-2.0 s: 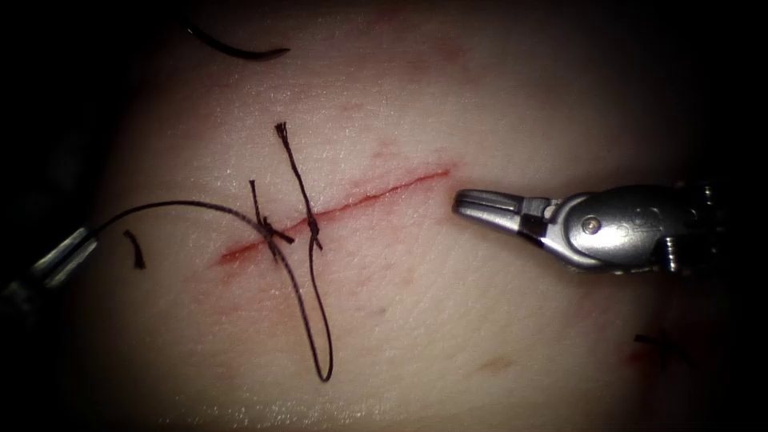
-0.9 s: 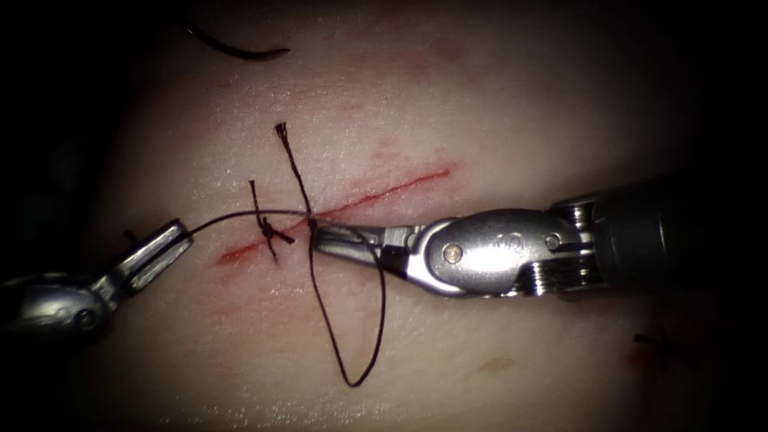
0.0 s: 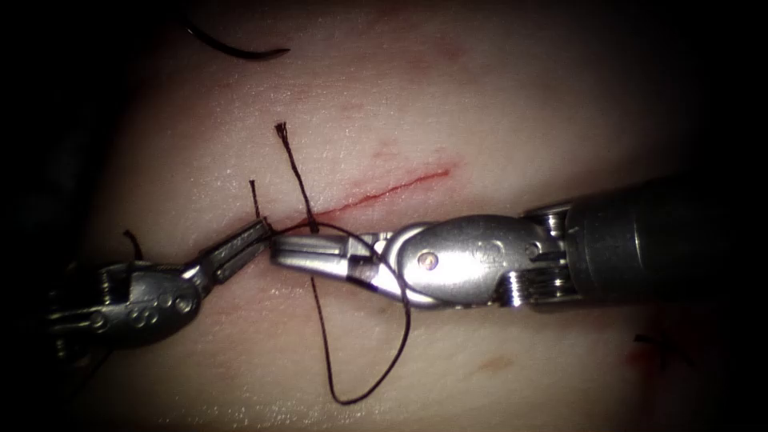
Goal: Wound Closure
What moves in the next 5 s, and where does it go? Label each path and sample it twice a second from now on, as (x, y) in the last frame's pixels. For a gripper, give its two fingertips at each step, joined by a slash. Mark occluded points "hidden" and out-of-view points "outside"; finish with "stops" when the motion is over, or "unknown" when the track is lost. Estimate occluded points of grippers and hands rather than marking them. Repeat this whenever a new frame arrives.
black suture thread: (346, 288) (336, 258) (330, 258) (328, 251) (325, 244) (320, 234) (308, 219) (290, 205) (270, 189) (240, 163) (228, 155)
left gripper: (264, 221)/(270, 234) (260, 281)/(269, 298) (227, 293)/(236, 312) (226, 297)/(236, 316) (226, 301)/(236, 320) (224, 300)/(234, 319) (209, 270)/(218, 289) (147, 161)/(155, 175) (98, 74)/(104, 84) outside outside
right gripper: (274, 241)/(271, 257) (268, 175)/(250, 226) (275, 179)/(251, 262) (290, 167)/(259, 243) (305, 156)/(267, 224) (308, 135)/(264, 195) (294, 116)/(251, 164) (295, 153)/(272, 182) (298, 188)/(291, 201) (308, 209)/(301, 222) (318, 227)/(311, 238)

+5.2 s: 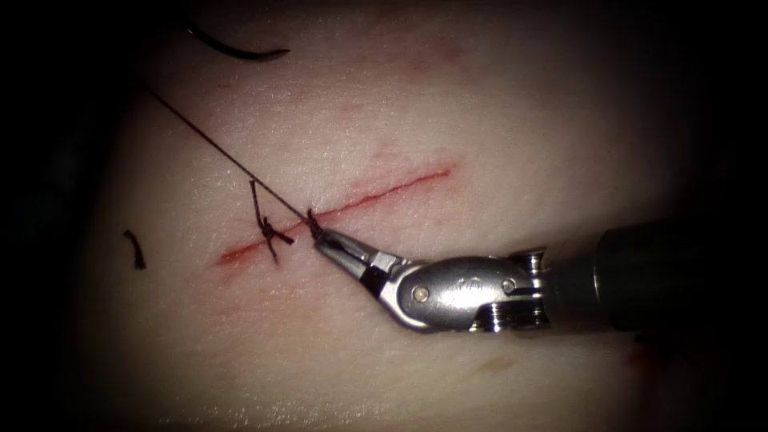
black suture thread: (228, 156) (222, 161) (235, 163) (261, 167) (246, 164) (231, 189) (218, 223) (216, 239) hidden hidden hidden
right gripper: (322, 233)/(316, 244) (319, 230)/(313, 242) (340, 236)/(328, 258) (373, 242)/(338, 309) (366, 203)/(328, 273) (326, 175)/(286, 244) (276, 159)/(237, 225) (263, 158)/(225, 222) (317, 158)/(279, 224) (387, 158)/(348, 226) (456, 157)/(417, 228)

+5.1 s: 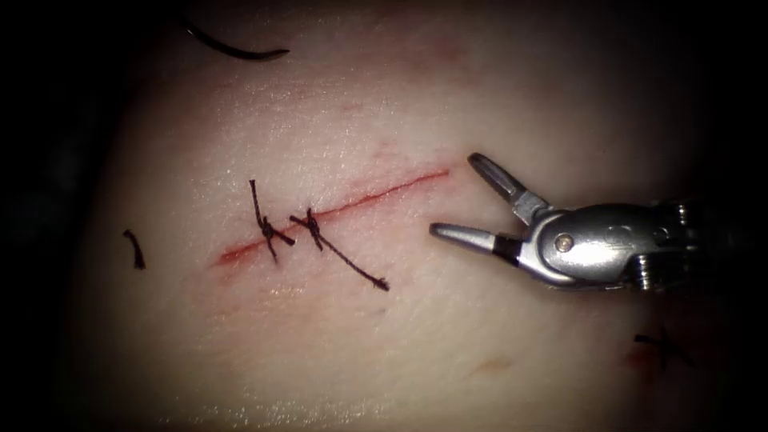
black suture thread: hidden hidden hidden (574, 358) (532, 360) (490, 363) (456, 365) stops
short black suture end: (370, 277) (370, 277) (370, 277) (370, 277) (370, 277) (370, 277) (365, 278) (344, 281) (322, 284) stops
left gripper: outside outside outside (500, 288)/(520, 335) (460, 281)/(479, 327) (420, 273)/(437, 320) (384, 268)/(399, 312) (363, 269)/(374, 300) (342, 270)/(348, 288) stops
right gripper: (470, 157)/(431, 228) (500, 160)/(460, 228) (530, 162)/(490, 228) (553, 165)/(512, 228) (545, 166)/(504, 229) (538, 168)/(496, 231) (519, 172)/(479, 236) (456, 187)/(425, 257) (393, 202)/(372, 279) (344, 207)/(328, 284) (298, 210)/(287, 284)

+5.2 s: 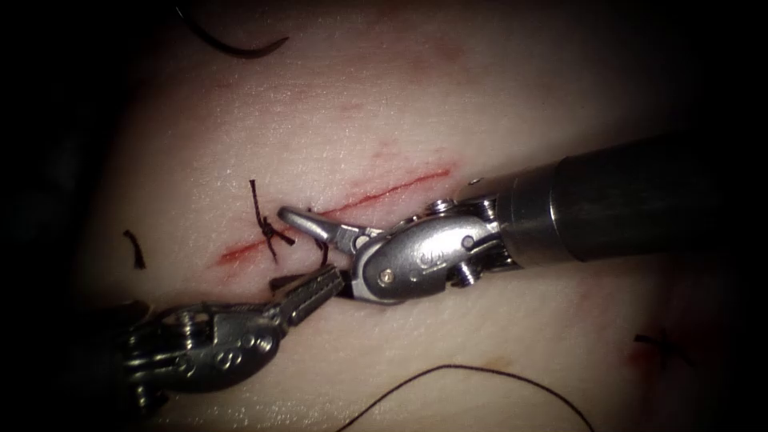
short black suture end: (318, 284) hidden hidden hidden (193, 305) (159, 287) (124, 269) (103, 258) (103, 258) (103, 258) hidden
left gripper: (336, 269)/(343, 284) (336, 273)/(343, 288) (336, 276)/(343, 290) (313, 282)/(321, 297) (211, 307)/(219, 323) (174, 298)/(188, 320) (136, 289)/(157, 317) (99, 285)/(135, 342) (98, 274)/(140, 348) (166, 207)/(192, 257) (227, 116)/(263, 171)
right gripper: (280, 211)/(270, 284) (265, 215)/(256, 286) (252, 222)/(245, 281) (267, 237)/(262, 262) (340, 218)/(324, 293) (367, 221)/(351, 296) (394, 225)/(377, 299) (413, 224)/(393, 299) (430, 228)/(414, 278) (457, 223)/(446, 262) (475, 202)/(452, 281)

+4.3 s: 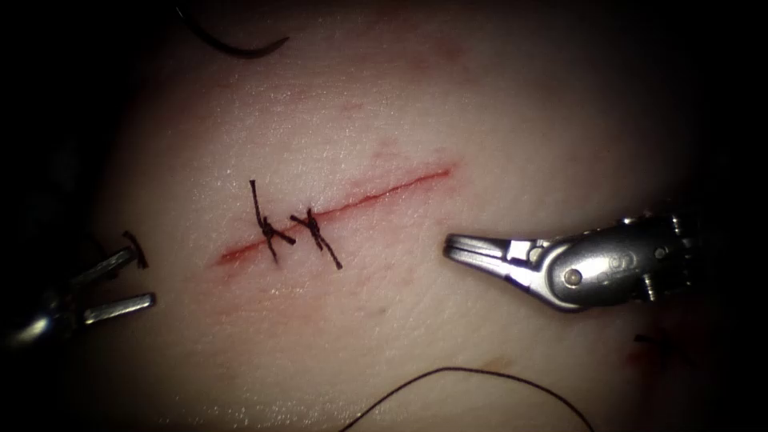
curved suture needle: (229, 46) (229, 46) (229, 46) (229, 46) (220, 85) (218, 148) (256, 216) (321, 251) (353, 255) (357, 258) (362, 261)
black suture thread: (456, 367) (456, 367) (456, 367) (456, 367) (459, 382) (349, 271) (210, 101) (275, 124) (295, 127) (300, 128) (304, 129)
left gripper: (131, 252)/(154, 300) (220, 139)/(250, 192) (238, 82)/(282, 139) (257, 26)/(315, 85) (269, 55)/(304, 92) (288, 138)/(299, 161) (334, 253)/(336, 281) (394, 327)/(390, 355) (420, 333)/(414, 360) (427, 338)/(421, 364) (433, 343)/(427, 368)
right gripper: (448, 239)/(444, 251) (472, 199)/(449, 278) (481, 207)/(456, 285) (490, 216)/(464, 293) (496, 211)/(470, 287) (498, 189)/(474, 264) (480, 152)/(466, 222) (437, 138)/(439, 196) (394, 167)/(408, 217) (370, 182)/(381, 221) (346, 197)/(355, 225)

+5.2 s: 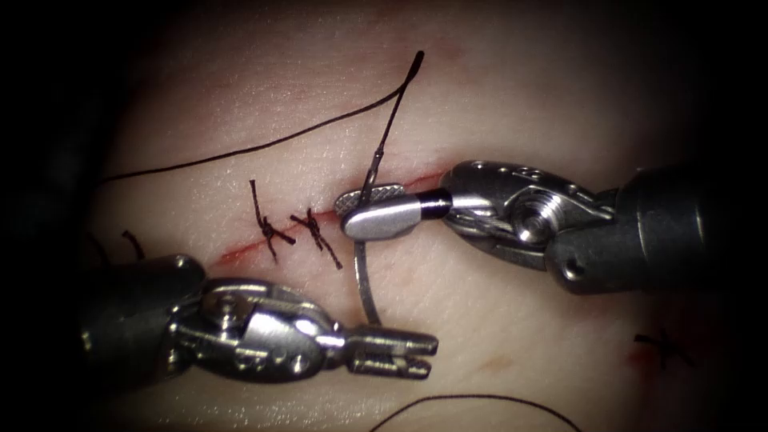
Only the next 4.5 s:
curved suture needle: (364, 262) (364, 262) (365, 263) (366, 264) (384, 252) (389, 208) (368, 180) (357, 169) (351, 162) (344, 155)
black suture thread: (306, 130) (306, 130) (306, 130) (310, 131) (317, 127) (323, 111) (319, 86) (320, 84) (322, 89) (324, 94)
left gripper: (436, 344)/(430, 370) (437, 344)/(430, 370) (437, 344)/(431, 370) (438, 347)/(432, 372) (408, 307)/(392, 419) (370, 323)/(368, 365) (365, 270)/(370, 288) (365, 251)/(370, 267) (364, 245)/(370, 259) (364, 239)/(370, 251)
right gripper: (336, 203)/(344, 227) (332, 208)/(342, 235) (328, 213)/(339, 243) (328, 218)/(336, 240) (350, 192)/(353, 212) (360, 134)/(360, 158) (335, 107)/(334, 132) (323, 103)/(321, 128) (315, 102)/(314, 128) (307, 102)/(306, 127)

